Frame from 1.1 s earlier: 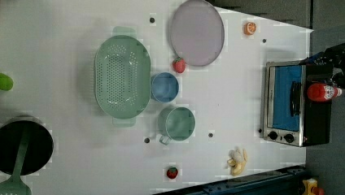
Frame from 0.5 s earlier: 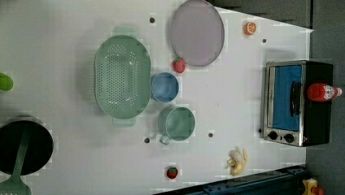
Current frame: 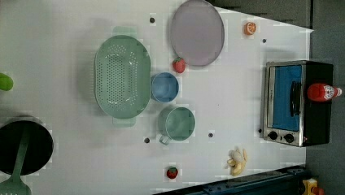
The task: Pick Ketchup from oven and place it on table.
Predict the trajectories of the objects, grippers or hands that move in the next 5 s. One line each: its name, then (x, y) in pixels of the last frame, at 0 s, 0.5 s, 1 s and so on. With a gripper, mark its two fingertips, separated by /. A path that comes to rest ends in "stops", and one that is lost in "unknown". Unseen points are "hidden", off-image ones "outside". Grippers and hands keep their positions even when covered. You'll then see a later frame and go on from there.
red ketchup bottle: (323, 92) (323, 92) (323, 92) (323, 92) (323, 95) (331, 94) (343, 91) (337, 83) (286, 79) (250, 91) (235, 95)
black robot gripper: outside outside (335, 80)/(335, 103) (327, 79)/(326, 104) (319, 84)/(318, 107) (326, 85)/(325, 105) (335, 84)/(336, 103) outside (270, 84)/(287, 101) (235, 96)/(253, 108) (224, 97)/(240, 109)

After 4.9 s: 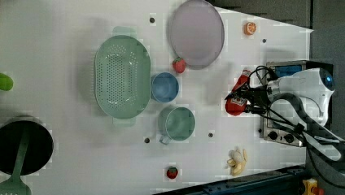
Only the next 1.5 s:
red ketchup bottle: (238, 95) (227, 97) stops
black robot gripper: (225, 99)/(242, 110) (221, 91)/(233, 106) (249, 74)/(260, 93) (289, 50)/(300, 73)

